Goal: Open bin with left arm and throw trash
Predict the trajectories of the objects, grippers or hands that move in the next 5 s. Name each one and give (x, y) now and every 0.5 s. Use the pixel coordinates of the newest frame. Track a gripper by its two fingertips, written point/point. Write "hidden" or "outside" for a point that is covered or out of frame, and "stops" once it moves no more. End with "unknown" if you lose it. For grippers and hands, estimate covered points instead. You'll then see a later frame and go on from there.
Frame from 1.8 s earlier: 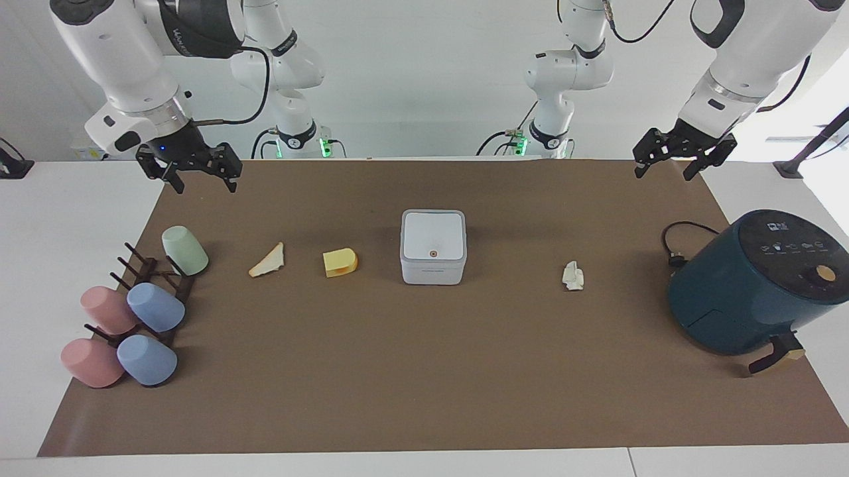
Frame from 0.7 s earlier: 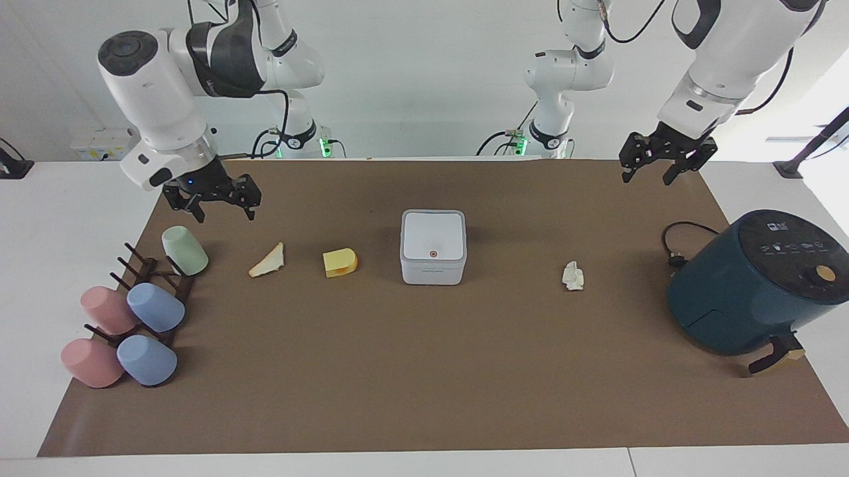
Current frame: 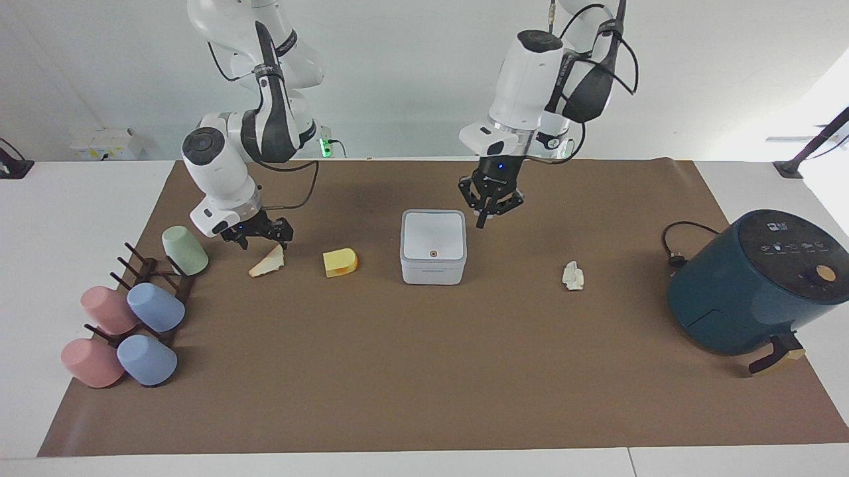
piece of bread: (268, 261) (268, 261) (268, 261) (265, 261) (299, 244) (375, 225) (420, 219) (426, 236) (426, 248) stops
robot's left gripper: (480, 227)/(480, 227) (442, 261)/(442, 261) (432, 258)/(433, 258) (457, 230)/(458, 230) (540, 211)/(545, 211) (590, 206)/(630, 206) (626, 190)/(671, 190) (625, 204)/(670, 203) (588, 248)/(628, 248) (563, 271)/(598, 272) (568, 277)/(573, 277)
robot's right gripper: (247, 248)/(283, 248) (255, 254)/(289, 254) (260, 256)/(287, 255) (270, 258)/(280, 257) (301, 238)/(308, 238) (393, 211)/(398, 211) (436, 214)/(441, 215) (428, 209)/(453, 212) (409, 215)/(447, 218) (334, 256)/(373, 251) (303, 271)/(340, 261)

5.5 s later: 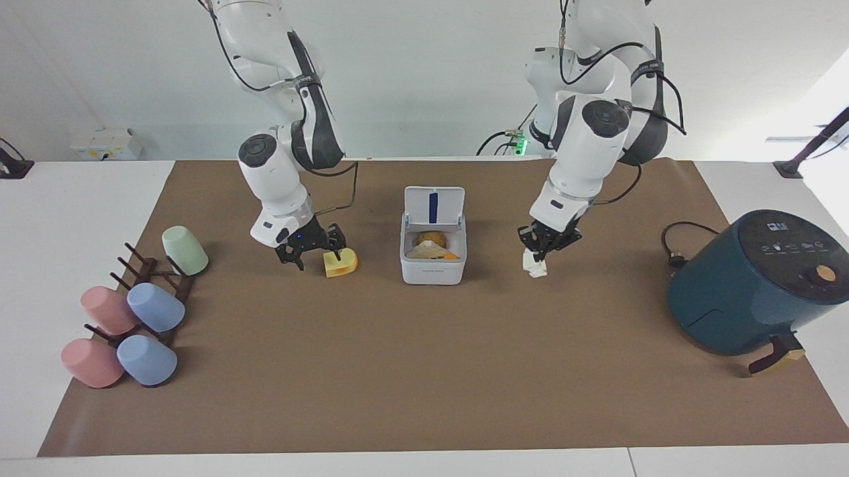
yellow cheese wedge: (340, 262) (340, 262) (339, 262) (338, 262) (340, 258) (349, 250) (414, 218) (425, 230) (421, 251) stops
crumpled white paper: (535, 262) (465, 242) (439, 237) hidden hidden hidden hidden hidden hidden hidden hidden
robot's left gripper: (537, 261)/(538, 261) (455, 232)/(456, 232) (432, 228)/(448, 229) (477, 222)/(516, 222) (578, 218)/(618, 219) (638, 203)/(681, 205) (650, 185)/(695, 187) (650, 182)/(696, 184) stops
robot's right gripper: (303, 269)/(338, 260) (306, 267)/(335, 260) (313, 265)/(331, 261) (327, 262)/(330, 262) (332, 262)/(332, 261) (331, 248)/(332, 248) (405, 212)/(406, 212) (416, 221)/(419, 221) (389, 209)/(422, 209) (283, 189)/(330, 190) (242, 176)/(288, 176)

